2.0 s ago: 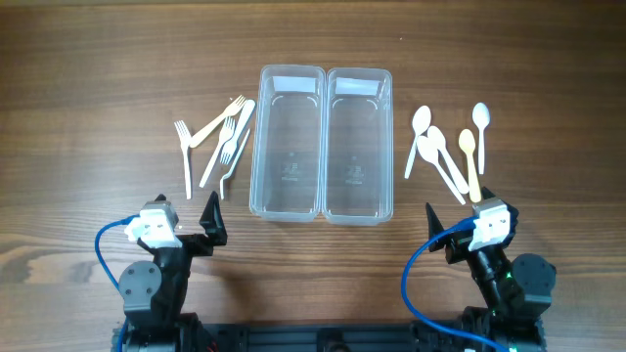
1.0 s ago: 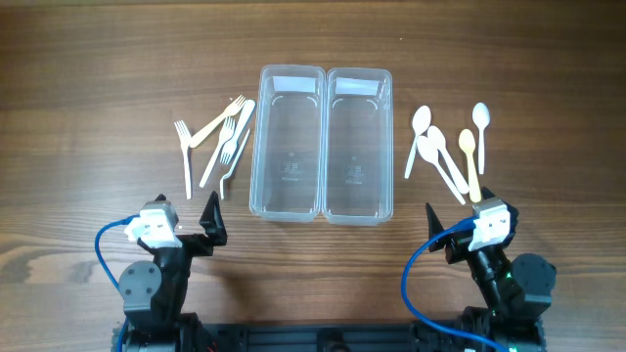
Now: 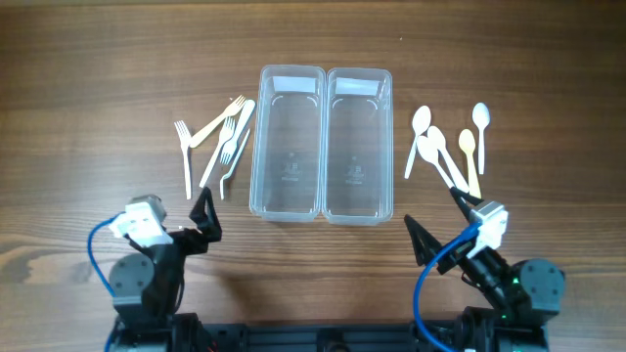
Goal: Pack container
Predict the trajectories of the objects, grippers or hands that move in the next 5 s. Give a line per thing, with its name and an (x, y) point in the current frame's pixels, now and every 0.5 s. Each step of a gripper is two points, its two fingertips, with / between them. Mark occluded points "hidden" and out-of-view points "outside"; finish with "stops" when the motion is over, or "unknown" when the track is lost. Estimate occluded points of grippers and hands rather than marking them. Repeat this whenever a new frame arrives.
white plastic spoon with wide handle: (447, 158) (447, 158) (447, 158) (447, 158) (447, 158) (447, 158) (447, 158) (444, 153) (435, 137) (425, 121) (361, 132)
robot's left gripper: (159, 198)/(206, 190) (143, 158)/(193, 140) (148, 158)/(197, 141) (148, 158)/(197, 141) (152, 163)/(200, 147) (156, 166)/(203, 150) stops
robot's right gripper: (408, 217)/(450, 190) (428, 150)/(472, 138) (442, 125)/(486, 124) (452, 149)/(474, 151) (441, 148)/(462, 148) (440, 159)/(456, 159) (452, 151)/(465, 152) (441, 161)/(457, 162) (449, 160)/(452, 160) (441, 118)/(445, 119) (343, 132)/(345, 132)

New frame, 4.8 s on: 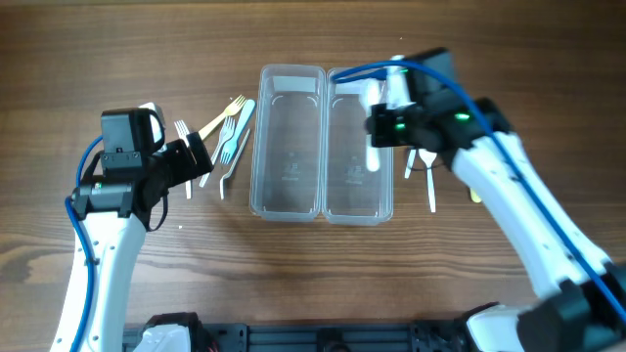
white plastic spoon with wide handle: (373, 125) (343, 143) (337, 152) stops
white plastic spoon: (429, 170) (429, 170) (429, 170) (432, 170) (435, 170) (409, 161) (364, 146) (354, 150) (353, 157) stops
white plastic spoon: (417, 139) (417, 139) (417, 139) (417, 139) (417, 139) (417, 139) (417, 139) (417, 139) (417, 139) (419, 139) (426, 130)
robot's right gripper: (370, 124)/(373, 124) (338, 135)/(350, 134) (448, 95)/(467, 98) (436, 157)/(449, 159) (434, 171)/(439, 171) (437, 145)/(438, 145) (363, 133)/(364, 133) (397, 85)/(415, 87) (424, 122)/(441, 126) (417, 142)/(431, 144) (422, 147)/(423, 147)

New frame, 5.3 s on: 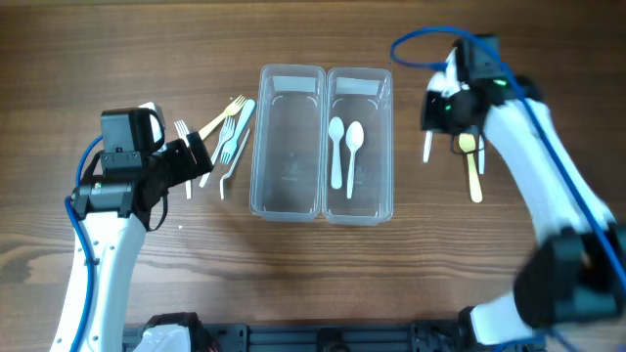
white plastic spoon: (431, 114) (353, 134) (359, 155) (359, 155) (359, 155) (359, 155) (359, 155) (362, 160) (373, 176) stops
yellow plastic spoon: (471, 164) (471, 164) (471, 164) (471, 164) (469, 165) (456, 157) (412, 121) (352, 154) (352, 163) stops
robot's right gripper: (431, 118)/(432, 118) (349, 132)/(356, 131) (446, 76)/(466, 79) (468, 147)/(486, 149) (459, 156)/(474, 158) (457, 170)/(459, 170) (400, 107)/(402, 107) (344, 137)/(362, 135) (489, 87)/(522, 95) (470, 143)/(491, 147) (476, 147)/(478, 147)

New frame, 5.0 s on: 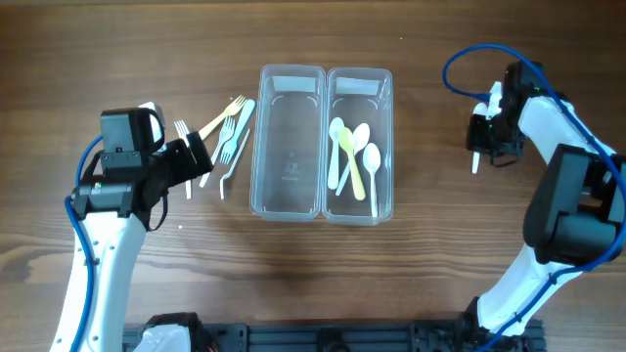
white plastic spoon: (478, 135) (412, 133) (345, 132) (340, 147) (338, 153) stops
white plastic fork: (185, 157) (185, 157) (185, 157) (185, 157) (185, 157) (185, 157) (184, 158) (193, 142) (242, 132) (291, 156) (291, 156)
robot's left gripper: (156, 166)/(203, 149) (156, 166)/(203, 149) (156, 166)/(203, 149) (180, 166)/(224, 151) (156, 116)/(202, 106) (178, 157)/(207, 154) (178, 159)/(191, 157) (177, 160)/(178, 160) (274, 113)/(275, 113) (264, 115)/(294, 123) (205, 124)/(220, 129)
robot's right gripper: (476, 147)/(478, 147) (431, 112)/(432, 113) (349, 145)/(354, 145) (407, 80)/(442, 83) (462, 98)/(503, 113) (459, 103)/(504, 120) stops

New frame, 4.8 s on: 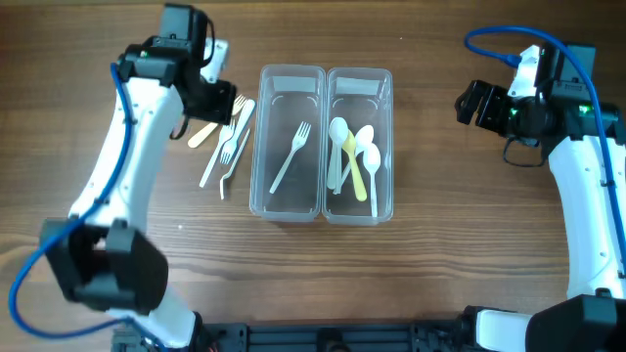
white plastic fork: (218, 151) (215, 152) (212, 154) (228, 131) (301, 136) (307, 159) (308, 165) (308, 165) (308, 165) (308, 165) (291, 166)
yellow plastic fork: (217, 121) (217, 121) (217, 121) (217, 121) hidden (217, 121) (217, 121) (217, 121) (216, 110) (225, 68) (294, 143)
white plastic fork: (234, 165) (238, 168) (242, 171) stops
robot's left gripper: (198, 104)/(230, 111) (216, 143)/(227, 147) (224, 148)/(224, 148) (224, 103)/(224, 103) (306, 125)/(309, 125) (240, 96)/(287, 109) (201, 110)/(220, 123) (207, 115)/(222, 127) (214, 121)/(215, 122) (231, 75)/(233, 75) (308, 123)/(318, 126)

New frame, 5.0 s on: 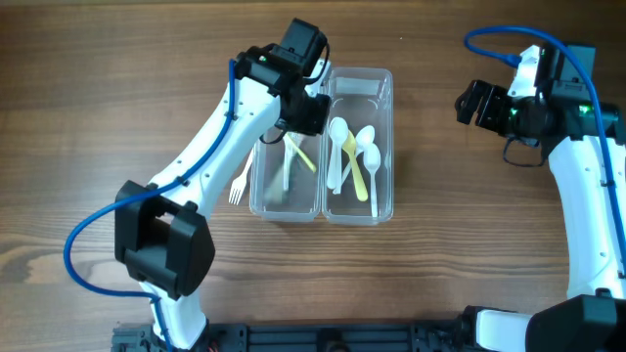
light blue plastic fork: hidden (242, 134) (242, 134) (242, 134) (242, 134) (224, 127) (230, 125) (236, 122) (236, 122) (232, 129) (246, 99)
robot's left gripper: (308, 123)/(318, 126) (227, 90)/(262, 94) (217, 136)/(245, 136) (233, 139)/(251, 141) (237, 141)/(245, 142) (224, 133)/(224, 133) (231, 98)/(231, 98) (225, 100)/(243, 102) (229, 119)/(243, 121) (233, 127)/(236, 128) (232, 103)/(233, 103)

